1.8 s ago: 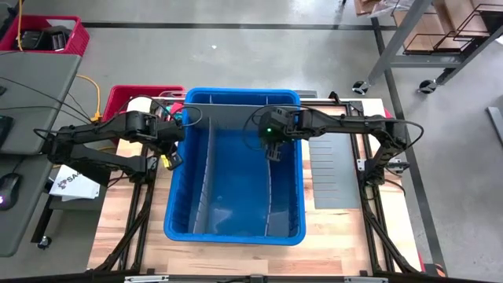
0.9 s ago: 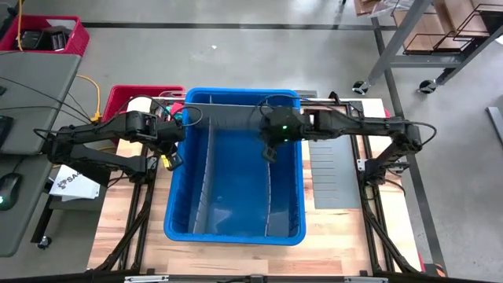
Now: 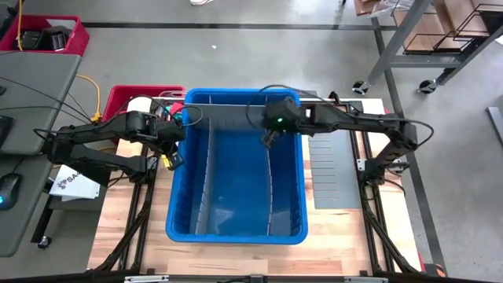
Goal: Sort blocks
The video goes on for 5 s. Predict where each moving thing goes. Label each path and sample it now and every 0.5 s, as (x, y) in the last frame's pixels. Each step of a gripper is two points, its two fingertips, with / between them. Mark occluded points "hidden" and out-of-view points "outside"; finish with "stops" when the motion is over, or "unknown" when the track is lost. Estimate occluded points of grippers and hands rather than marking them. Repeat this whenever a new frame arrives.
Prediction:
blue plastic bin: (238, 167) (238, 167) (250, 167) (273, 170) (279, 171) stops
short gray slotted divider: (241, 118) (241, 118) (254, 119) (276, 121) (282, 122) (282, 124) (281, 127) (281, 131) stops
long gray slotted divider: (207, 169) (207, 169) (218, 168) (239, 169) stops
long gray slotted divider: (270, 169) (270, 169) (280, 170) (301, 172) (306, 173) stops
robot's left gripper: (175, 150)/(175, 150) (167, 145)/(167, 145) (190, 146)/(190, 146) (215, 159)/(215, 159) (217, 163)/(217, 163) (218, 163)/(218, 163) (216, 159)/(216, 159) (204, 159)/(204, 159) (201, 149)/(201, 149) (210, 121)/(210, 121) (185, 137)/(185, 137)
robot's right gripper: (263, 121)/(263, 121) (243, 132)/(243, 132) (246, 139)/(246, 139) (258, 143)/(258, 143) (252, 150)/(252, 150) (243, 152)/(243, 152) (257, 151)/(257, 151) (295, 169)/(295, 169) (325, 174)/(325, 174) (341, 111)/(341, 111) (352, 128)/(352, 128)

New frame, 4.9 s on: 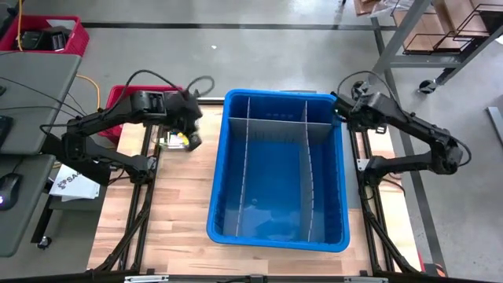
blue plastic bin: (280, 171) (280, 171) (257, 171) (251, 169) (248, 169) (244, 170) (244, 170) (238, 171) (233, 172) stops
short gray slotted divider: (281, 131) (281, 131) (262, 131) (249, 131) stops
short gray slotted divider: (334, 165) (334, 165) (334, 165) (334, 165) (334, 165) (332, 165) (321, 187) (312, 215) (305, 239) stops
long gray slotted divider: (240, 169) (240, 169) (220, 168) (214, 171) (213, 171) (210, 170) (210, 170) (205, 166) (202, 164) stops
long gray slotted divider: (307, 173) (307, 173) (285, 173) (280, 169) (278, 170) (273, 171) (273, 171) (268, 174) (263, 177) stops
robot's left gripper: (196, 131)/(196, 131) (183, 164)/(183, 164) (194, 182)/(194, 182) (181, 174)/(181, 174) (190, 143)/(190, 143) (188, 123)/(188, 123) (190, 124)/(190, 124) (177, 133)/(177, 133) (175, 126)/(175, 126) (178, 125)/(178, 125) (189, 133)/(189, 133)
robot's right gripper: (354, 125)/(354, 125) (345, 153)/(345, 153) (322, 167)/(322, 167) (319, 157)/(319, 157) (336, 171)/(336, 171) (337, 183)/(337, 183) (323, 207)/(323, 207) (316, 251)/(316, 251) (310, 275)/(310, 275) outside outside

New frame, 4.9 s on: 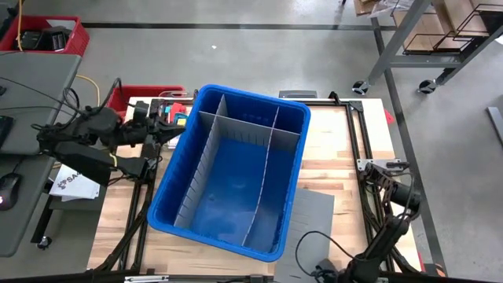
short gray slotted divider: (304, 240) (300, 239) (303, 221) (313, 191) (318, 152) (294, 115) (294, 175) (281, 158) (282, 152) (282, 142) (283, 134)
robot's left gripper: (187, 130)/(187, 130) (191, 136)/(191, 136) (191, 137)/(191, 137) (189, 135)/(190, 138) (196, 120)/(195, 128) (151, 80)/(145, 88) (152, 122)/(143, 130) (173, 145)/(167, 152) (182, 142)/(175, 150) (186, 126)/(182, 136) (181, 123)/(176, 132)
robot's right gripper: outside outside outside (359, 227)/(359, 227) (343, 166)/(343, 166) (363, 99)/(363, 99) (321, 142)/(321, 142) (322, 128)/(322, 128) (338, 113)/(338, 113) (350, 104)/(350, 104) (363, 97)/(363, 97)

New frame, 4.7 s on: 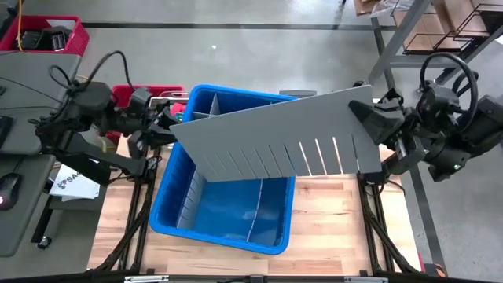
short gray slotted divider: (281, 138) (284, 132) (286, 127) (288, 121) (276, 139) (276, 122) (275, 116) (274, 112) (257, 110) (230, 111) (227, 101)
robot's left gripper: (190, 130)/(185, 139) (171, 112)/(166, 121) (190, 117)/(185, 126) (203, 121)/(198, 132) (188, 110)/(187, 111) (156, 94)/(154, 97) (173, 106)/(166, 116) (192, 112)/(186, 122) (173, 103)/(173, 103) (165, 87)/(165, 87) (141, 61)/(141, 61)
robot's right gripper: (353, 101)/(353, 101) (370, 92)/(370, 92) (370, 87)/(370, 87) (370, 89)/(370, 89) (331, 110)/(331, 110) (345, 87)/(345, 87) (361, 79)/(361, 79) (361, 79)/(361, 79) (345, 97)/(345, 97) (297, 131)/(298, 124) (296, 138)/(297, 130)

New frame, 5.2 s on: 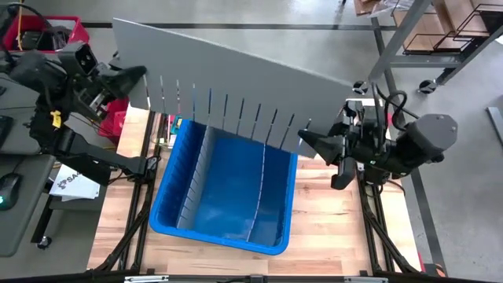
short gray slotted divider: (226, 93) (226, 141) (221, 174) (217, 188) (219, 193) (223, 193) (226, 193) (222, 191) (220, 192) (218, 189) (218, 186)
robot's left gripper: (150, 69)/(150, 69) (165, 130)/(165, 130) (156, 161)/(156, 161) (158, 171)/(158, 171) (163, 188)/(163, 188) (169, 183)/(169, 183) (170, 185)/(170, 185) (164, 186)/(164, 186) (163, 187)/(163, 187) (157, 185)/(157, 185) (154, 186)/(154, 186)
robot's right gripper: (300, 132)/(301, 124) (293, 153)/(293, 152) (269, 203)/(269, 203) (273, 211)/(273, 211) (285, 206)/(285, 206) (284, 204)/(284, 204) (285, 205)/(285, 205) (281, 198)/(281, 198) (272, 197)/(272, 197) (265, 191)/(265, 191) (262, 186)/(262, 186)

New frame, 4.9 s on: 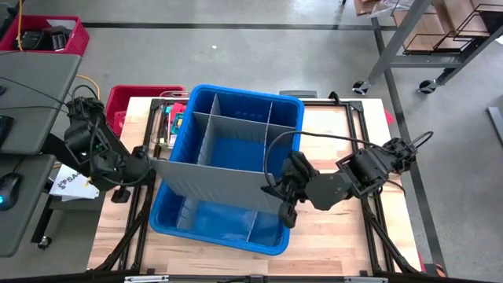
short gray slotted divider: (218, 186) (217, 186) (217, 186) (215, 186) (215, 188) (214, 192) (212, 196) stops
robot's left gripper: (152, 185)/(152, 185) (149, 175)/(149, 176) (149, 162)/(147, 171) (162, 168)/(159, 179) (161, 173)/(160, 176) (157, 175)/(157, 175) stops
robot's right gripper: (262, 187)/(262, 187) (262, 186)/(262, 186) (261, 187)/(261, 187) (260, 186)/(260, 186) (261, 189)/(261, 189) (262, 197)/(262, 197) (260, 206)/(260, 206) (256, 210)/(256, 210) (254, 212)/(254, 212) (254, 212)/(254, 212) (254, 208)/(254, 208)

